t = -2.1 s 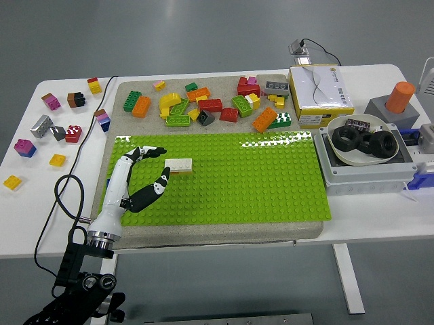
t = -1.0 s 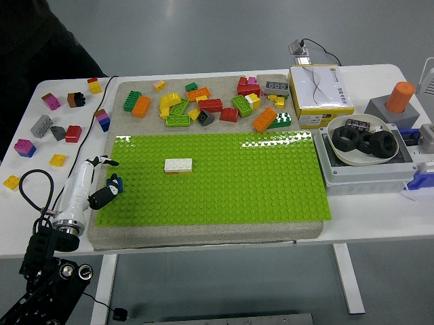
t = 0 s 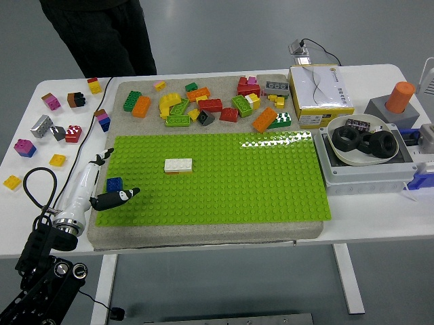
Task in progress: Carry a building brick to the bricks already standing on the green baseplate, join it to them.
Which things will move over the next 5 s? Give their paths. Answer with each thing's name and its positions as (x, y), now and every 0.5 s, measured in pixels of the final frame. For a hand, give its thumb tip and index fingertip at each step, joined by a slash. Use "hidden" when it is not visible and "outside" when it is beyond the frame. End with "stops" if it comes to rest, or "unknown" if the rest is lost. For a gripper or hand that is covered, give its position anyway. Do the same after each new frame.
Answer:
brown and pink brick stack: (102, 116) (103, 114) (106, 69) hidden hidden hidden (90, 77) (90, 77) hidden (78, 18) hidden
blue square brick: (105, 125) (106, 124) (102, 62) hidden hidden hidden hidden hidden hidden hidden hidden
red and yellow brick stack: (94, 85) hidden (83, 87) (80, 85) stops
white and black robot hand: (140, 190)/(113, 149) (120, 185)/(112, 154) (112, 171)/(113, 163) (113, 176)/(113, 165) (110, 181)/(106, 163) (110, 186)/(108, 166) (112, 192)/(112, 171) (116, 194)/(116, 174) stops
human hand on the left: outside (108, 109)/(98, 119) (108, 107)/(106, 112) (24, 30)/(25, 37) (130, 7)/(127, 12) outside outside outside outside (81, 19)/(77, 26) outside

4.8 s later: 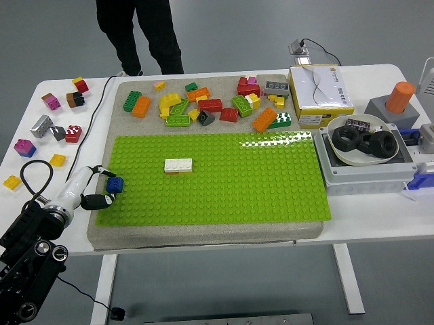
blue square brick: (115, 185) (114, 183) (113, 183) (113, 181) (113, 180) (116, 177) (119, 175) (125, 171) (132, 167) (137, 165) (141, 166)
brown and pink brick stack: hidden hidden (68, 47) (76, 84) (85, 49) (93, 21) (100, 24) (98, 26) (99, 27) stops
blue square brick: hidden hidden hidden hidden hidden (115, 22) (117, 29) (113, 30) (115, 32) stops
red and yellow brick stack: (80, 85) (80, 85) (80, 85) (87, 100) stops
white and black robot hand: (115, 193)/(115, 176) (113, 192)/(115, 175) (113, 192)/(113, 175) (113, 190)/(114, 173) (113, 188)/(114, 171) (115, 186)/(117, 169) (118, 183)/(121, 167) (125, 179)/(128, 162) (131, 174)/(133, 158) (135, 172)/(139, 156) (140, 173)/(143, 157)
human hand on the left: outside outside (82, 56)/(64, 64) (92, 91)/(80, 95) (90, 43)/(92, 65) (104, 14)/(106, 36) (115, 22)/(115, 39) (113, 23)/(113, 41) (114, 24)/(115, 42) stops
human hand on the right: outside outside outside (169, 42)/(176, 47) (116, 49)/(126, 60) (108, 15)/(107, 27) (121, 23)/(117, 32) (117, 23)/(115, 33) (118, 24)/(116, 35) stops

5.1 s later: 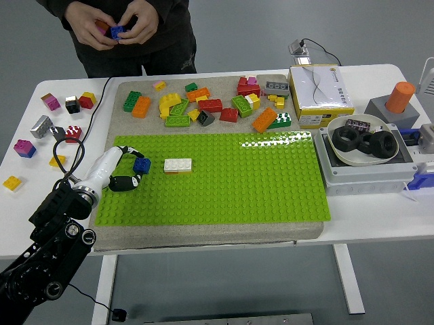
blue square brick: (142, 166) (146, 167) (152, 164) (157, 160) (159, 162) (154, 164) stops
brown and pink brick stack: (102, 28) (100, 26) (101, 28) (100, 29) (99, 31) (100, 31) (99, 31) (100, 31) (96, 47) (69, 153) (76, 146)
blue square brick: (117, 32) (117, 32) (117, 32) (116, 34) (115, 35) (116, 36) (116, 37) (117, 37) (113, 53) (87, 164) hidden
white and black robot hand: (140, 173)/(144, 157) (144, 175)/(148, 158) (151, 171)/(155, 155) (156, 168)/(159, 151) (158, 170)/(161, 153) (153, 172)/(155, 156) (153, 173)/(155, 156) (155, 173)/(156, 156) stops
human hand on the left: (115, 25)/(117, 43) (115, 24)/(116, 42) (115, 25)/(116, 43) (114, 26)/(116, 44) (114, 28)/(115, 45) (114, 29)/(116, 46) (114, 29)/(116, 46) (115, 29)/(117, 46) (111, 47)/(113, 62) (90, 156)/(82, 173) (95, 147)/(79, 162)
human hand on the right: (119, 24)/(119, 35) (119, 24)/(117, 35) (119, 24)/(118, 35) (119, 26)/(118, 37) (118, 27)/(117, 39) (118, 28)/(117, 40) (118, 28)/(117, 40) (119, 28)/(119, 39) (146, 38)/(153, 57) (193, 24)/(196, 28) (182, 24)/(184, 29)

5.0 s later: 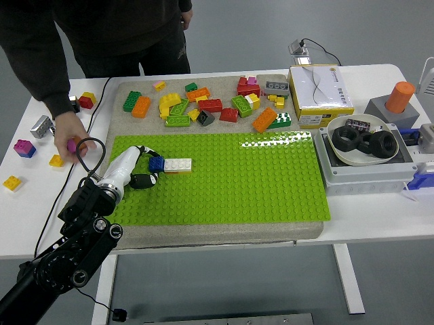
brown and pink brick stack: (76, 146) (97, 111) (101, 108) stops
brown and black brick stack: (73, 104) (77, 89) (78, 86) (73, 96) (69, 103) stops
white and black robot hand: (157, 173)/(159, 156) (157, 173)/(159, 156) (157, 173)/(159, 157) (157, 173)/(159, 157) (157, 173)/(159, 154) (157, 174)/(159, 153) (158, 172)/(159, 147) (163, 169)/(165, 151) (171, 169)/(163, 156) (168, 174)/(160, 161) (168, 177)/(159, 164)
human hand on the left: (95, 147)/(79, 162) (108, 112)/(96, 121) (83, 89)/(75, 92) (65, 60)/(59, 65) outside outside outside outside outside outside outside
human hand on the right: (182, 24)/(184, 29) (208, 49)/(210, 53) (216, 49)/(217, 53) (169, 52)/(172, 58) (52, 62)/(59, 69) outside outside outside outside outside outside

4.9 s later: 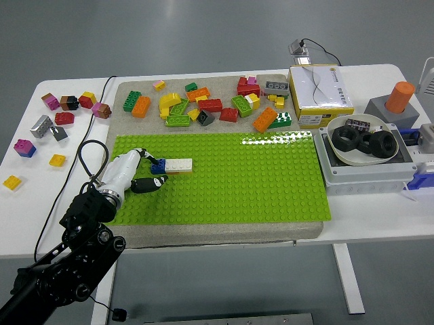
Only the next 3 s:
white and black robot hand: (167, 177)/(159, 164) (169, 178)/(159, 165) (170, 173)/(161, 160) (171, 161)/(165, 150) (167, 157)/(168, 147) (163, 170)/(163, 155) (167, 174)/(166, 156)

